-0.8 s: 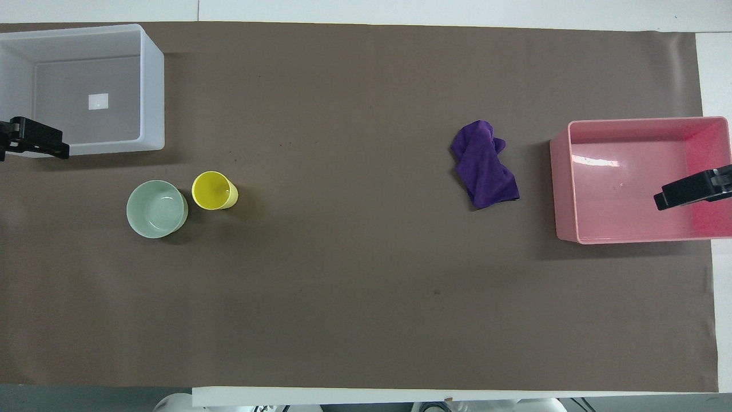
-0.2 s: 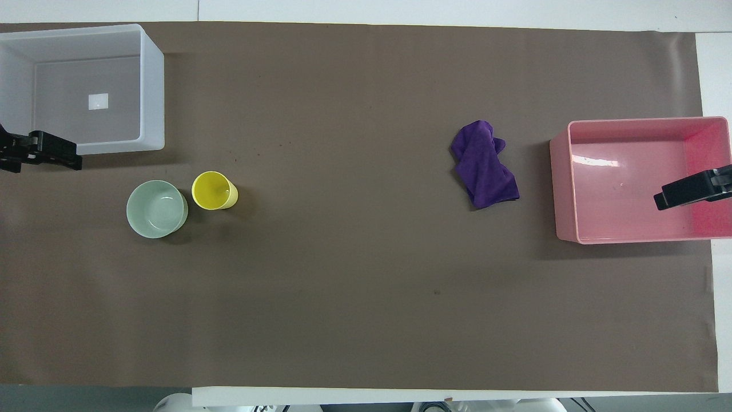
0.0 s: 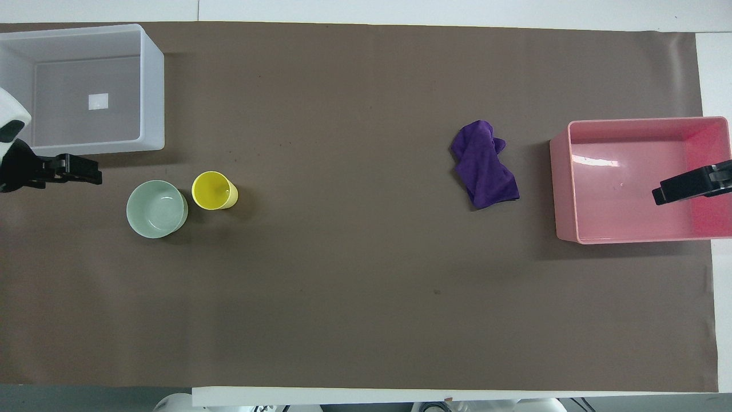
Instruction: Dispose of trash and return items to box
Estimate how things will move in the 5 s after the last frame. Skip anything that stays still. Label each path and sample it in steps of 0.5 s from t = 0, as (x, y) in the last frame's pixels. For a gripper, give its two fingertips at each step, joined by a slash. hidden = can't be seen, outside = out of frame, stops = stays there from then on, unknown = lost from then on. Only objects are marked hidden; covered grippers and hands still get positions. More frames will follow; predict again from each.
pale green bowl: (157, 209) (157, 210) (168, 214) (134, 191) (91, 149) (99, 97) (104, 97) stops
purple cloth: (484, 166) (484, 166) (484, 166) (486, 165) (487, 163) (506, 154) (585, 147) (650, 161) (661, 182) (640, 192) (633, 193)
robot's left gripper: (94, 179)/(41, 183) (146, 215)/(105, 221) (145, 217)/(138, 218) (125, 213)/(123, 213) (53, 159)/(51, 160) (69, 99)/(68, 99) (81, 88)/(58, 97) (96, 149)/(47, 163) (195, 196)/(153, 211) (198, 191)/(171, 204) (186, 191)/(185, 191)
robot's right gripper: (718, 184)/(658, 196) (596, 144)/(544, 154) (525, 140)/(483, 147) (502, 155)/(472, 162) (484, 160)/(481, 161) (502, 149)/(499, 150) (571, 138)/(567, 138) (678, 157)/(675, 157) (664, 180)/(661, 180) (668, 182)/(649, 182) (662, 158)/(622, 162)

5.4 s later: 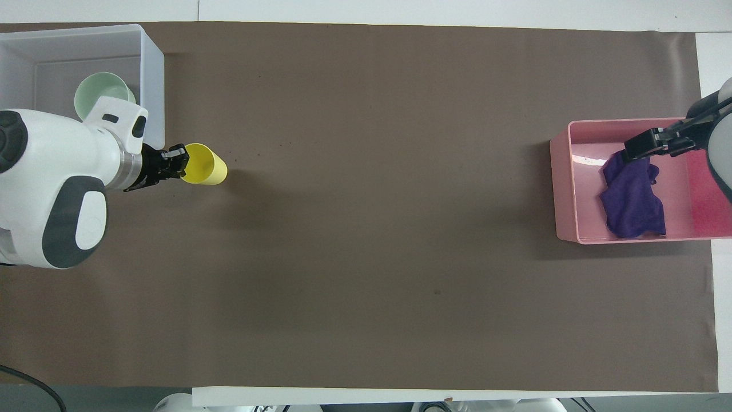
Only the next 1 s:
yellow cup: (202, 165) (93, 101) (87, 100)
robot's left gripper: (177, 170)/(176, 170) (43, 94)/(42, 95) (63, 108)/(62, 109)
robot's right gripper: (670, 151)/(625, 158) (711, 179)/(660, 189) (702, 184)/(643, 199)

